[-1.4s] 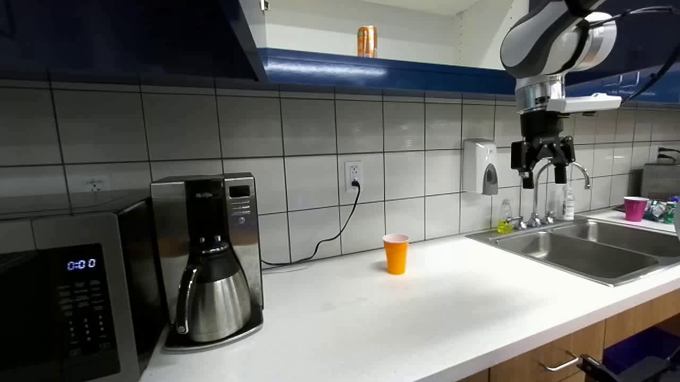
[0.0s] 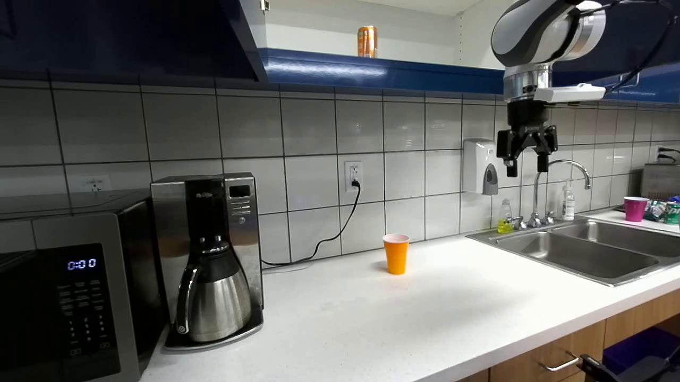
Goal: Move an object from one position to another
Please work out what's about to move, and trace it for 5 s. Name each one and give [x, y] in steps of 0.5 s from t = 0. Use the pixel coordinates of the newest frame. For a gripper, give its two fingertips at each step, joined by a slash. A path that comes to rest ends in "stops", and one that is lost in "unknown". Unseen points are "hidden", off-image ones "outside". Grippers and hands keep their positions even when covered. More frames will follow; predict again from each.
gripper: [541, 172]/[515, 177] [520, 148]/[494, 152] [498, 121]/[473, 122] [486, 87]/[461, 85] [471, 56]/[446, 52] [450, 42]/[426, 37] [433, 38]/[409, 33] [414, 43]/[390, 37] [402, 48]/[378, 43] [391, 52]/[367, 47] [384, 53]/[360, 48]

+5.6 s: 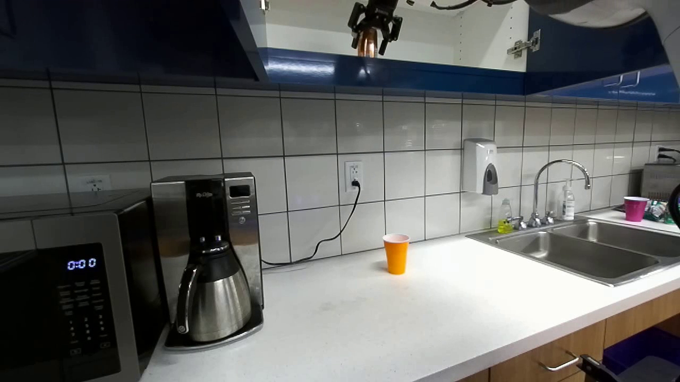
orange soda can: [367, 44] [367, 44] [369, 42] [379, 38] [392, 31] [402, 25] [415, 19] [434, 33] [448, 61] [456, 90] [459, 127]
gripper: [379, 53]/[355, 48] [372, 52]/[355, 49] [372, 52]/[356, 49] [383, 47]/[367, 44] [397, 33]/[381, 30] [407, 27]/[390, 23] [420, 23]/[402, 19] [441, 35]/[425, 31] [453, 68]/[437, 64] [460, 96]/[445, 93] [464, 131]/[449, 129]

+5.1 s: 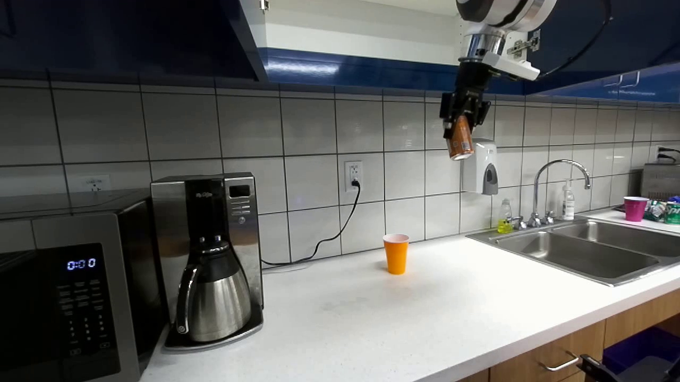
orange soda can: [459, 137] [457, 163] [454, 189] [456, 219] [461, 240] [463, 252] [462, 254] [458, 257] [455, 266] [450, 270] [445, 270]
gripper: [464, 141]/[449, 139] [462, 165]/[447, 164] [459, 190]/[444, 192] [461, 219]/[447, 222] [466, 242]/[452, 245] [468, 252]/[454, 255] [468, 252]/[454, 256] [462, 255]/[448, 259] [460, 265]/[446, 269] [455, 269]/[440, 274] [450, 267]/[435, 271]

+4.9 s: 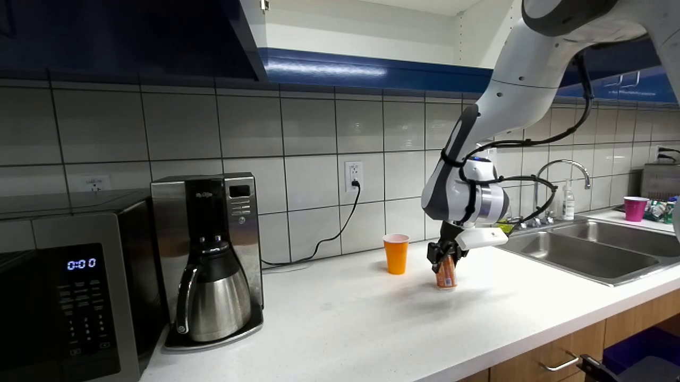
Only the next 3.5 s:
orange soda can: [445, 270] [446, 272] [449, 271] [455, 271] [460, 272] [458, 271] stops
gripper: [450, 267]/[436, 272] [456, 267]/[435, 273] [465, 263]/[443, 269] [475, 261]/[453, 267] [472, 261]/[451, 268] [471, 259]/[450, 266] [479, 258]/[458, 264] [479, 260]/[458, 266]

